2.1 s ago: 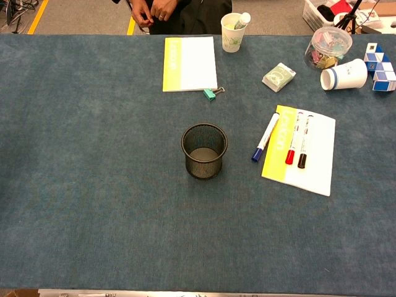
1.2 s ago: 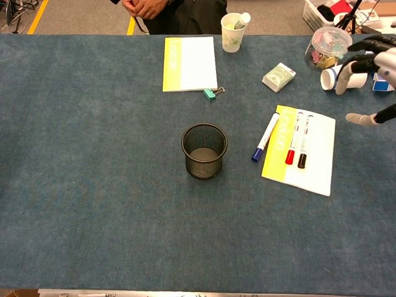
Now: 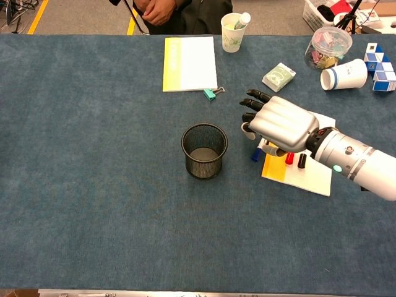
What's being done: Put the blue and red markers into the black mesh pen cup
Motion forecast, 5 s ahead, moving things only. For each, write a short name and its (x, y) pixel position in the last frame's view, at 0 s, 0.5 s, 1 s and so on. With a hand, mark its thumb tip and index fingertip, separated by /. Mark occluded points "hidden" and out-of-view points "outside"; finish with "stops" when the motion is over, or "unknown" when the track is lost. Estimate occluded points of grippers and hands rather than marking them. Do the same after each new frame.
blue-capped white marker: (265, 137) (265, 137) (265, 137) (265, 137) (264, 135) (258, 129) (236, 114) (214, 112) (213, 123) (216, 135) (197, 142)
silver five-fingered robot hand: (264, 148)/(253, 138) (260, 152)/(251, 142) (265, 155)/(257, 145) (264, 153)/(256, 145) (262, 150)/(256, 142) (257, 139)/(253, 130) (240, 118)/(237, 108) (221, 112)/(217, 101) (219, 123)/(215, 112) (226, 133)/(219, 116) (241, 131)/(220, 95)
human hand on the left: (147, 7)/(145, 13) (143, 8)/(141, 14) (147, 6)/(144, 11) (148, 7)/(144, 13) (147, 8)/(144, 17) (143, 8)/(142, 16) (140, 8)/(139, 14) stops

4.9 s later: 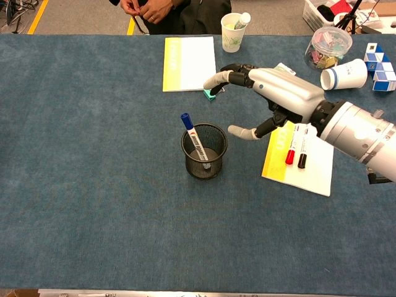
red-capped white marker: (295, 138) (295, 138) (295, 138) (295, 138) (295, 138) (295, 138) (294, 138) (288, 137) (285, 136) (294, 140) (281, 129)
black-capped white marker: (306, 142) (306, 142) (306, 142) (306, 142) (306, 142) (307, 142) (307, 143) (308, 143) (321, 147) (364, 158) (377, 161)
silver five-fingered robot hand: (230, 129)/(205, 87) (289, 138)/(280, 126) (330, 147)/(321, 137) (310, 150)/(301, 140) (300, 154)/(289, 144) (299, 157)/(286, 145) (297, 159)/(283, 147) (299, 162)/(279, 148) (286, 157)/(275, 147) (285, 157)/(278, 149) (275, 142)/(270, 134)

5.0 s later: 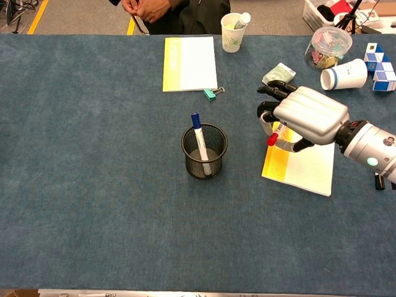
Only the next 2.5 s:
red-capped white marker: (281, 129) (247, 118) (212, 121) (207, 136) (206, 148) (202, 155)
silver five-fingered robot hand: (275, 142)/(270, 134) (249, 124)/(244, 113) (215, 122)/(211, 108) (209, 136)/(204, 124) (214, 141)/(202, 113) (222, 136)/(199, 84)

